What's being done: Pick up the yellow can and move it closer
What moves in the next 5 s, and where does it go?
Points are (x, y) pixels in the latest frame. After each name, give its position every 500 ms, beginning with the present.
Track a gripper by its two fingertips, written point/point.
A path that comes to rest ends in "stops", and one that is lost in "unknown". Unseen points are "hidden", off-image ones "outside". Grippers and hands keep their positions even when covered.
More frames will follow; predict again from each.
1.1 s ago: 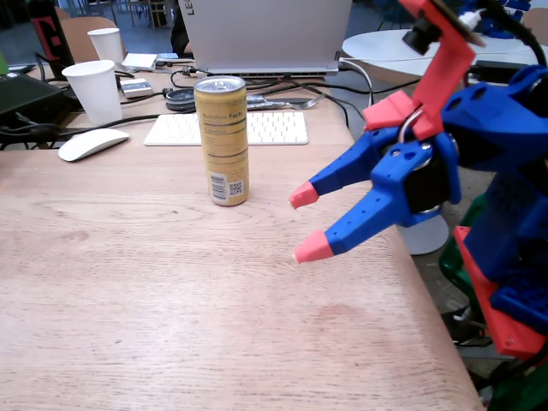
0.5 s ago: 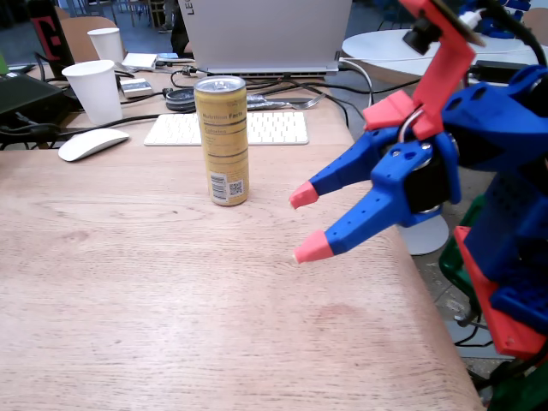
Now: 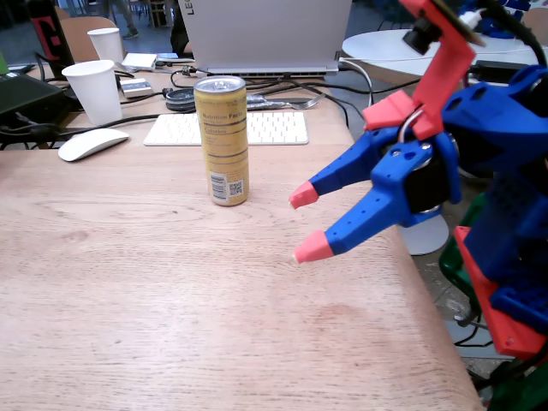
yellow can: (224, 141) (224, 141) (224, 141) (224, 141) (224, 141) (224, 141) (223, 140) (214, 136) (215, 118) (201, 62) (245, 158)
gripper: (290, 224)/(292, 210) (291, 227)/(292, 213) (260, 148)/(271, 143) (280, 164)/(304, 145) (253, 123)/(288, 109) (230, 121)/(266, 113) (194, 121)/(230, 113) (192, 127)/(209, 123) (194, 101)/(212, 98) (174, 47)/(194, 47) (198, 163)/(208, 152)

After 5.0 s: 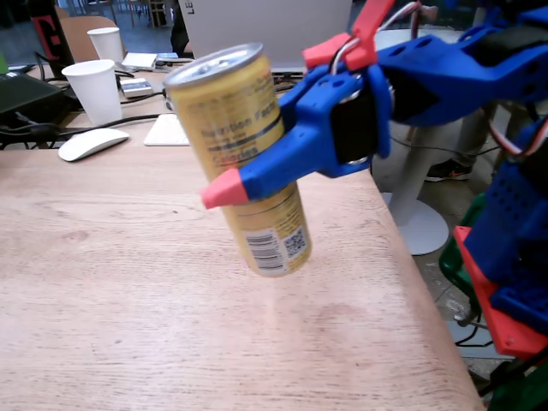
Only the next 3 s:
yellow can: (245, 158) (295, 156) (307, 184) (319, 212) (327, 226) stops
gripper: (198, 163)/(208, 152) (248, 150)/(252, 142) (263, 174)/(266, 163) (282, 217)/(286, 202) (291, 227)/(294, 211) stops

